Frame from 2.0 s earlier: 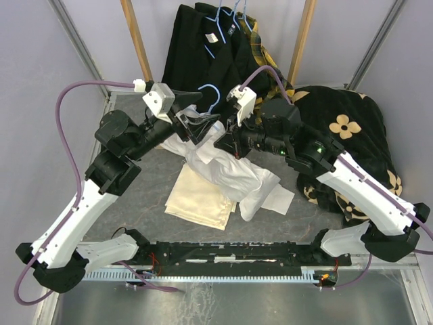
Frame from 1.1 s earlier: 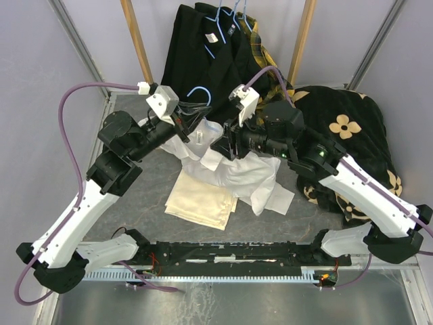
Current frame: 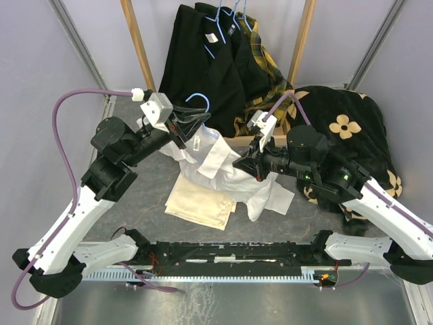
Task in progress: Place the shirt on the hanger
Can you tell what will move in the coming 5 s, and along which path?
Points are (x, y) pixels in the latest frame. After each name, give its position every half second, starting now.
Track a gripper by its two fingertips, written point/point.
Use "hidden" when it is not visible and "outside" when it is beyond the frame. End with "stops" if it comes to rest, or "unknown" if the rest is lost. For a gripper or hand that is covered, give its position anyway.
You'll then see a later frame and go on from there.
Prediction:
white collared shirt: (225, 172) (221, 163) (216, 153) (214, 146) (213, 140) (212, 128) (212, 115) (211, 110) stops
light blue hanger: (203, 132) (204, 119) (205, 104) (206, 92) (202, 80) (202, 52) (202, 25) (199, 20) stops
robot's left gripper: (207, 110)/(209, 112) (174, 105)/(196, 126) (159, 140)/(181, 154) (159, 152)/(182, 161) (156, 152)/(180, 160) (151, 159)/(175, 166) (149, 162)/(173, 169) (145, 163)/(169, 170) (142, 165)/(166, 172) (145, 167)/(169, 173) (163, 175)/(187, 179)
robot's right gripper: (234, 162)/(234, 162) (237, 154)/(237, 154) (234, 143)/(234, 143) (236, 130)/(236, 130) (229, 121)/(229, 121) (227, 91)/(227, 91) (223, 67)/(223, 67) (220, 56)/(220, 56) (218, 57)/(218, 57) (219, 68)/(238, 60) (260, 121)/(283, 110)

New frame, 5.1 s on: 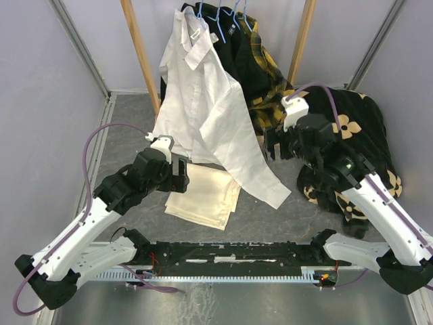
white collared shirt: (210, 110) (210, 110) (210, 110) (210, 110) (210, 109) (207, 104) (206, 100) stops
robot's left gripper: (164, 176)/(187, 180) (169, 175)/(192, 176) (165, 166)/(188, 164) (163, 170)/(186, 166) (166, 174)/(188, 170) (166, 173)/(189, 168) (176, 170)/(198, 166) (206, 170)/(227, 169) (213, 165)/(230, 161) (209, 157)/(209, 157) (186, 135)/(186, 135)
robot's right gripper: (264, 145)/(287, 136) (269, 185)/(293, 180) (267, 193)/(289, 187) (265, 197)/(286, 194) (262, 193)/(273, 191) (263, 184)/(263, 184) (265, 143)/(265, 143) (276, 113)/(276, 113) (279, 119)/(279, 119) (276, 129)/(276, 129) (270, 146)/(270, 146)

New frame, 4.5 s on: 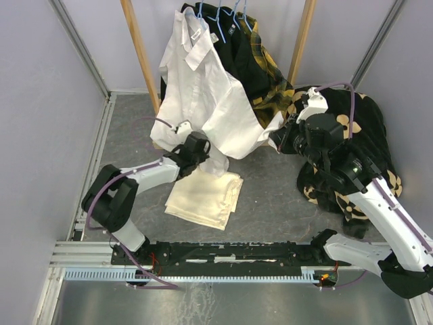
white collared shirt: (205, 98) (205, 97) (205, 94) (207, 92) (207, 94) (200, 91) (192, 84) (188, 79) (192, 75) stops
robot's left gripper: (200, 152)/(200, 152) (185, 132)/(185, 132) (187, 106)/(187, 106) (205, 85)/(205, 85) (184, 113)/(200, 110) (170, 130)/(188, 124) (144, 142)/(164, 135) (142, 153)/(161, 145) (141, 154)/(161, 147) (142, 158)/(161, 150) (147, 162)/(167, 155)
robot's right gripper: (274, 133)/(274, 133) (268, 149)/(268, 149) (264, 159)/(264, 159) (264, 161)/(264, 161) (259, 167)/(259, 167) (231, 173)/(231, 173) (189, 153)/(189, 153) (182, 130)/(182, 130) (195, 116)/(201, 112) (186, 131)/(200, 117) (203, 153)/(216, 139)

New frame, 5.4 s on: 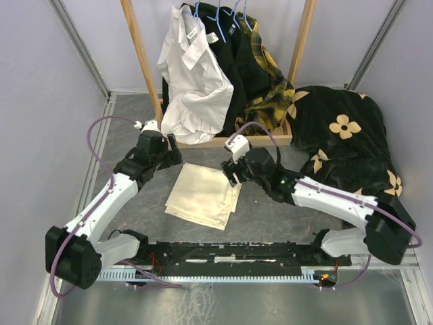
robot's left gripper: (161, 160)/(180, 155) (179, 150)/(198, 148) (192, 142)/(209, 142) (195, 137)/(197, 137) (189, 127)/(189, 127) (179, 129)/(189, 128) (169, 122)/(176, 121) (173, 119)/(174, 119) (170, 125)/(178, 124) (150, 132)/(170, 125) (127, 144)/(153, 142)
robot's right gripper: (225, 171)/(239, 158) (245, 184)/(261, 174) (251, 188)/(267, 179) (252, 191)/(268, 181) (254, 192)/(271, 182) (256, 194)/(273, 184) (255, 194)/(270, 185) (259, 195)/(271, 188) (258, 193)/(273, 184) (260, 168)/(284, 160) (274, 164)/(300, 156)

